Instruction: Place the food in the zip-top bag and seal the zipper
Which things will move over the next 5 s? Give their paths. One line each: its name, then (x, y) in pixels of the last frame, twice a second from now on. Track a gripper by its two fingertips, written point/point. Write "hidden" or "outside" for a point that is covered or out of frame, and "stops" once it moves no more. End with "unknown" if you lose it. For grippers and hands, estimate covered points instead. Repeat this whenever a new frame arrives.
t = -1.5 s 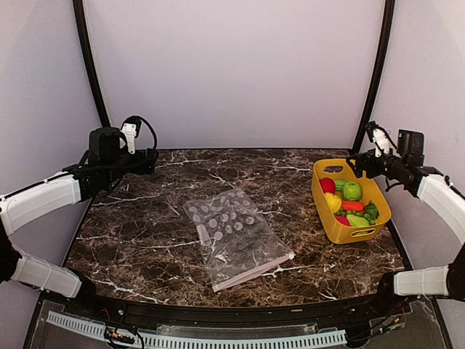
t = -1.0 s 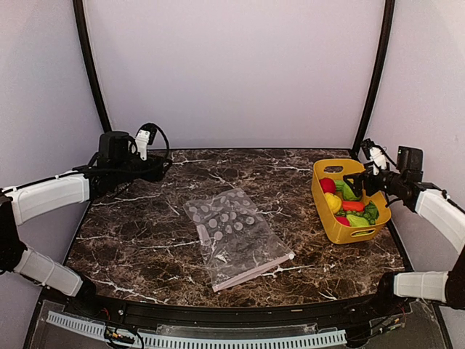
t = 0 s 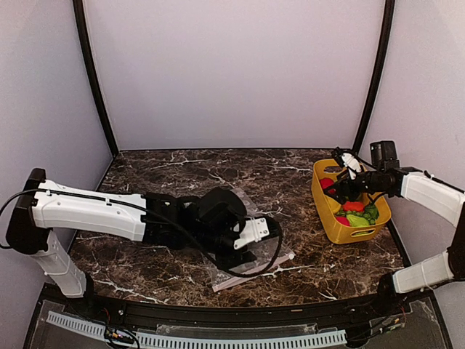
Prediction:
clear zip-top bag: (236, 237) (236, 237) (236, 237) (235, 235) (229, 224) (213, 203) (202, 188) (192, 173) (191, 171) (194, 175) (198, 178)
yellow plastic basket: (349, 202) (349, 202) (349, 202) (349, 202) (349, 202) (347, 202) (340, 202) (334, 202) (305, 206) (301, 208) (302, 209)
round green fruit: hidden hidden hidden hidden hidden hidden hidden (329, 190) (292, 194) (283, 199) (283, 200)
light green pear-shaped vegetable: (357, 222) (357, 222) (357, 222) (357, 222) (357, 222) (356, 222) (353, 221) (349, 220) (333, 215) stops
orange carrot: (352, 206) (352, 206) (352, 206) (352, 206) (352, 206) (349, 205) (342, 204) (336, 203) hidden hidden (297, 210)
green cucumber: hidden hidden (338, 185) (338, 185) (338, 185) (338, 185) hidden hidden (267, 199) (264, 205) (264, 206)
round red fruit: (327, 187) (327, 187) (327, 187) (327, 187) (327, 187) (323, 187) (313, 187) (303, 188) (279, 211) (275, 218) (275, 219)
round red fruit: (341, 223) (341, 223) (341, 223) (341, 223) (341, 223) (340, 224) (338, 224) (335, 225) (328, 226) stops
yellow apple: (331, 203) (331, 203) (331, 203) (331, 203) (331, 203) (329, 204) (324, 205) (318, 207) hidden hidden (301, 224)
dark green leafy vegetable: (363, 213) (363, 213) (363, 213) (363, 213) (363, 213) (361, 212) (355, 209) (349, 207) hidden (314, 205) (314, 205)
robot's left gripper: (249, 240)/(254, 257) (257, 262)/(260, 276) (255, 259)/(258, 274) (255, 257)/(256, 269) (250, 253)/(250, 254) (226, 198)/(227, 199) (198, 163)/(199, 163) (194, 163)/(195, 163) (195, 162)/(195, 162) (201, 169)/(202, 169) (205, 172)/(206, 172)
robot's right gripper: (324, 191)/(337, 178) (325, 191)/(339, 178) (327, 190)/(341, 176) (327, 191)/(342, 177) (327, 192)/(341, 178) (327, 183)/(342, 169) (314, 180)/(327, 169) (298, 203)/(303, 195) (284, 229)/(284, 223) (296, 248)/(291, 229) (283, 206)/(285, 179)

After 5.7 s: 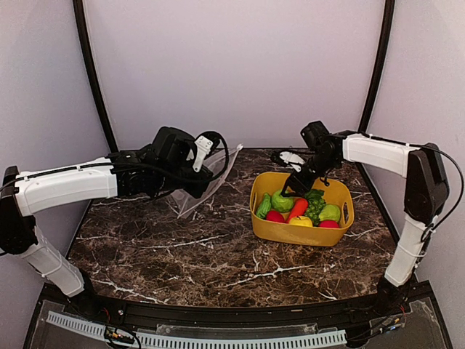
clear zip-top bag: (201, 181) (202, 182) (202, 182) (204, 181) (213, 175) (222, 169) (227, 163) (232, 161) (227, 166) (219, 169) (224, 168)
round green fruit: (283, 201) (283, 201) (282, 202) (281, 197) (277, 166) (269, 137) (254, 130) (247, 138) (245, 146) (242, 156) (244, 150)
robot's left gripper: (209, 174)/(210, 175) (210, 176)/(211, 176) (210, 176)/(211, 177) (211, 178)/(211, 179) (220, 174)/(221, 174) (233, 157)/(233, 157) (235, 148)/(235, 148) (237, 147)/(237, 147) (236, 148)/(236, 148) (232, 144)/(232, 144) (230, 148)/(231, 148)
robot's right gripper: (283, 194)/(290, 183) (280, 202)/(288, 189) (278, 206)/(287, 193) (277, 206)/(285, 194) (281, 171)/(290, 156) (270, 138)/(273, 126) (255, 132)/(252, 130) (250, 136)/(249, 136) (247, 143)/(254, 141) (237, 155)/(246, 151) (238, 149)/(250, 144)

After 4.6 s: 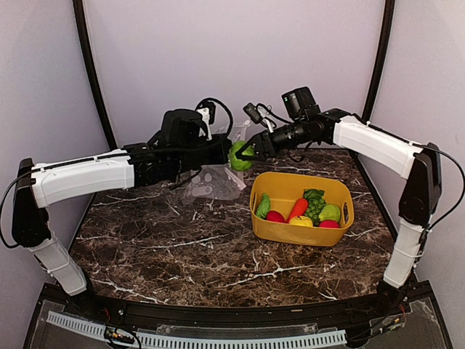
clear zip-top bag: (219, 168) (225, 169) (223, 171) (217, 173) (212, 173) (212, 174) (214, 175) (212, 174) (223, 164) (227, 161) (221, 161)
round green fruit: (242, 156) (244, 148) (241, 151) (234, 156) (257, 181) (289, 197) (312, 198) stops
robot's left gripper: (230, 144)/(231, 144) (230, 148)/(231, 148) (230, 147)/(231, 147) (223, 154)/(224, 154) (221, 157)/(221, 156) (222, 157)/(222, 156) (224, 160)/(224, 160) (225, 157)/(225, 157) (214, 130)/(215, 130) (204, 145)/(204, 145) (200, 136)/(200, 136)
robot's right gripper: (237, 156)/(245, 151) (239, 146)/(252, 141) (236, 151)/(246, 146) (228, 161)/(242, 151) (226, 161)/(238, 146) (255, 158)/(267, 150) (241, 153)/(249, 152) (235, 162)/(240, 163) (252, 156)/(252, 156) (249, 150)/(251, 151) (268, 147)/(272, 144)

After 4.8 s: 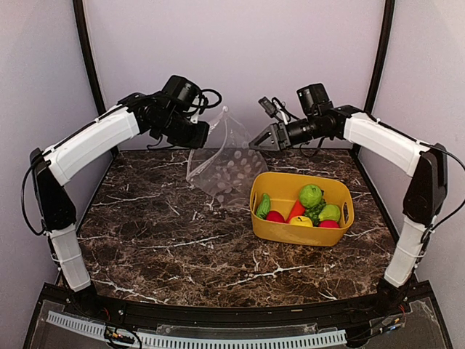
clear zip-top bag: (226, 161) (215, 161) (204, 161) (203, 164) (204, 165) (205, 165) (205, 165) (207, 165) (210, 166) (210, 166) (206, 167)
round green fruit: (310, 196) (310, 196) (310, 196) (310, 196) (309, 196) (309, 187) (296, 161) (254, 120) (231, 114) (221, 135) (219, 140)
robot's left gripper: (203, 142)/(203, 142) (192, 130)/(193, 130) (192, 135)/(193, 135) (198, 143)/(198, 143) (199, 145)/(200, 145) (200, 145)/(200, 145) (200, 144)/(201, 144) (202, 144)/(203, 144) (210, 144)/(211, 144) (208, 142)/(209, 142) (207, 142)/(207, 142)
robot's right gripper: (251, 146)/(255, 147) (295, 170)/(300, 164) (312, 189)/(323, 179) (307, 196)/(319, 186) (306, 197)/(316, 189) (306, 187)/(316, 180) (296, 163)/(304, 155) (257, 121)/(259, 112) (236, 112)/(236, 110) (226, 137)/(229, 136) (224, 140)/(230, 136)

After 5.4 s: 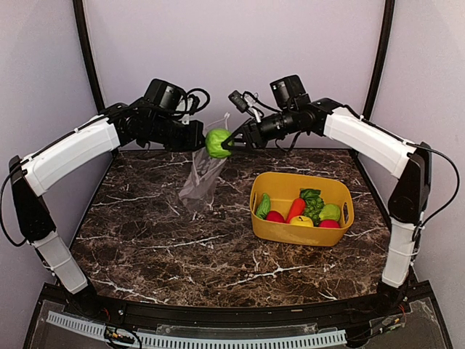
clear zip-top bag: (206, 167) (204, 167) (202, 168) (199, 170) (204, 171) (203, 170) (205, 171) (208, 176) (208, 177) (201, 177) (194, 175)
round green fruit: (219, 143) (217, 145) (213, 148) (208, 156) (207, 170) (204, 184) (207, 189) (212, 196) (212, 200) (205, 204) (194, 203)
robot's left gripper: (205, 143)/(205, 143) (205, 142)/(205, 142) (202, 144)/(202, 144) (201, 145)/(201, 145) (205, 147)/(206, 147) (207, 147)/(207, 147) (209, 147)/(210, 147) (210, 150)/(211, 150) (201, 145)/(201, 145) (185, 124)/(186, 124) (176, 130)/(177, 130)
robot's right gripper: (225, 146)/(231, 140) (231, 156)/(237, 149) (212, 154)/(221, 143) (209, 166)/(217, 153) (206, 165)/(218, 146) (227, 181)/(227, 159) (217, 186)/(214, 163) (215, 184)/(214, 180) (205, 173)/(204, 168) (203, 163)/(203, 162) (207, 163)/(208, 143)

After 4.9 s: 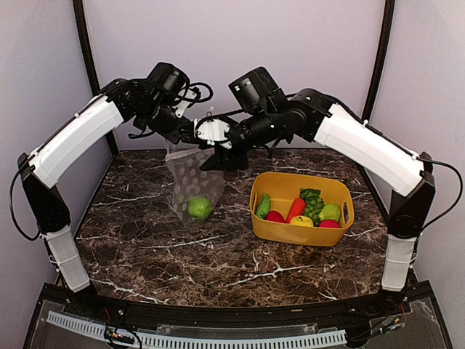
clear zip-top bag: (196, 177) (183, 163) (198, 170) (200, 171) (200, 170) (201, 170) (209, 173) stops
round green fruit: (200, 207) (170, 187) (186, 188) (187, 189) (187, 189) (190, 190) (197, 193) (201, 193) stops
light green pear-shaped vegetable: (330, 214) (330, 214) (330, 214) (330, 214) (330, 214) (330, 214) (330, 214) (330, 204) (329, 191) (293, 146) (249, 139)
robot's left gripper: (179, 131)/(180, 132) (185, 134)/(185, 134) (203, 152)/(204, 152) (206, 148)/(206, 148) (200, 155)/(200, 156) (200, 150)/(200, 151) (206, 153)/(206, 154) stops
robot's right gripper: (203, 168)/(202, 148) (271, 142)/(274, 129) (294, 182)/(298, 171) (311, 189)/(314, 180) (325, 202)/(327, 183) (334, 214)/(334, 194) (332, 221)/(331, 200) (330, 221)/(330, 204) (329, 202)/(330, 185) (302, 157)/(304, 139) (253, 141)/(247, 124)

